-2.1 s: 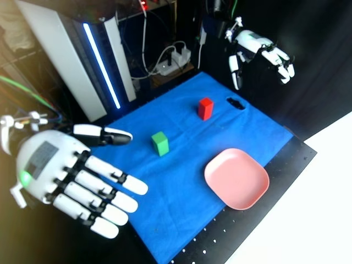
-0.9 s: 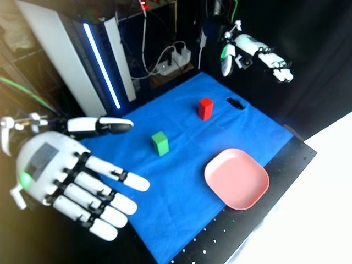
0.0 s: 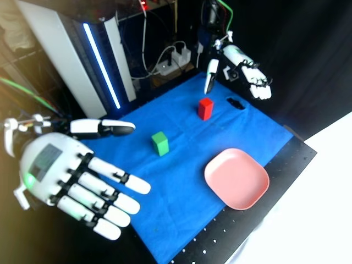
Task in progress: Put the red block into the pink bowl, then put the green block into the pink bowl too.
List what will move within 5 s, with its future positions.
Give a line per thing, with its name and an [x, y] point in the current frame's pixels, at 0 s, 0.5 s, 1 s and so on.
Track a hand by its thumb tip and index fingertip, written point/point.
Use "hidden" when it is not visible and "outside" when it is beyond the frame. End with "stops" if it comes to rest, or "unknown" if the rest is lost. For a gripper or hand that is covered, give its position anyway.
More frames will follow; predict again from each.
red block: [206, 109] [206, 109] [206, 109] [206, 109] [206, 109] [206, 109] [206, 109] [206, 109] [208, 110] [220, 111] [233, 112]
left hand: [134, 128]/[149, 190] [136, 126]/[153, 185] [137, 127]/[155, 185] [138, 129]/[155, 188] [139, 129]/[157, 186] [139, 129]/[158, 186] [140, 128]/[159, 184] [141, 127]/[160, 182] stops
right hand: [206, 93]/[257, 97] [198, 92]/[248, 99] [191, 94]/[235, 107] [191, 99]/[231, 112] [187, 102]/[226, 117] [191, 106]/[221, 121] [198, 110]/[219, 120] [199, 109]/[212, 115] [200, 110]/[213, 116] [212, 111]/[226, 117] [224, 112]/[239, 118]

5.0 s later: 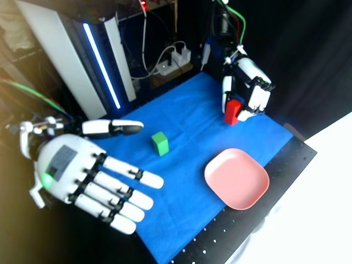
red block: [233, 112] [253, 113] [269, 117] [272, 130] [274, 143] [276, 155] [275, 159] [268, 164] [264, 166] [264, 167] [247, 175]
left hand: [142, 127]/[162, 184] [149, 121]/[174, 173] [156, 116]/[185, 162] [160, 111]/[192, 154] [164, 106]/[199, 146] [167, 101]/[205, 138] [169, 96]/[209, 131] [170, 95]/[211, 129] [171, 94]/[212, 128] [171, 91]/[213, 125] [172, 90]/[214, 124]
right hand: [224, 112]/[239, 118] [242, 114]/[260, 120] [257, 118]/[278, 124] [259, 130]/[281, 140] [262, 141]/[285, 155] [263, 152]/[287, 169] [260, 156]/[284, 173] [254, 160]/[276, 177] [251, 162]/[273, 180] [251, 164]/[272, 180] [255, 165]/[278, 184]

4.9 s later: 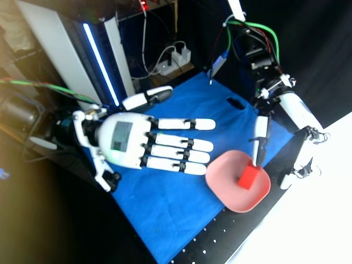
red block: [249, 175] [240, 173] stops
left hand: [172, 90]/[214, 124] [172, 90]/[213, 124] [165, 101]/[202, 138] [157, 114]/[189, 155] [152, 122]/[180, 164] [151, 122]/[180, 162] [151, 124]/[178, 163] [151, 129]/[176, 164] [152, 131]/[176, 164] [153, 134]/[174, 162] [154, 142]/[166, 158]
right hand: [256, 166]/[283, 188] [253, 162]/[261, 168] [255, 154]/[260, 157] [258, 145]/[265, 149] [259, 139]/[271, 144] [258, 134]/[281, 147] [254, 122]/[301, 136] [251, 101]/[316, 108] [248, 84]/[310, 82] [250, 75]/[305, 67] [244, 76]/[297, 70]

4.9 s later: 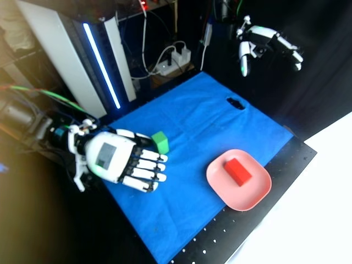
green block: [160, 144] [161, 143] [162, 143] [163, 143] [163, 143] [163, 143] [163, 142] [164, 141] [172, 137] [176, 141] [186, 152]
left hand: [153, 141]/[166, 158] [155, 142]/[166, 158] [155, 140]/[169, 159] [156, 133]/[173, 158] [156, 139]/[172, 155] [154, 143]/[174, 151] [153, 143]/[175, 150] [155, 142]/[176, 149] [163, 138]/[185, 145] [166, 141]/[189, 149] [175, 152]/[202, 162]
right hand: [245, 75]/[299, 69] [241, 78]/[292, 74] [239, 80]/[289, 76] [237, 82]/[287, 79] [235, 84]/[284, 82] [235, 84]/[283, 82] [234, 84]/[282, 83] stops

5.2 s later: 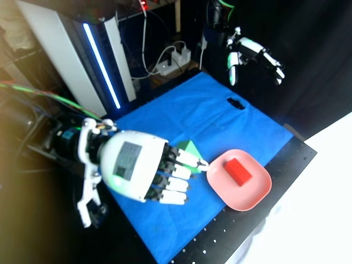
green block: [190, 157] [199, 173] hidden hidden hidden hidden hidden hidden [239, 182] hidden hidden
left hand: [178, 156]/[207, 167] [185, 172]/[218, 186] [197, 188]/[230, 202] [210, 205]/[242, 218] [220, 212]/[252, 226] [228, 206]/[261, 220] [237, 201]/[269, 213] [237, 198]/[275, 214] [237, 193]/[291, 216] [234, 173]/[282, 201] [207, 153]/[257, 175]
right hand: [233, 85]/[279, 84] [229, 85]/[276, 86] [228, 88]/[274, 90] [226, 92]/[272, 93] [225, 94]/[271, 96] [225, 94]/[272, 95] [225, 94]/[272, 95] [225, 93]/[273, 94] [225, 93]/[272, 95] [227, 94]/[273, 95] [230, 87]/[276, 87]

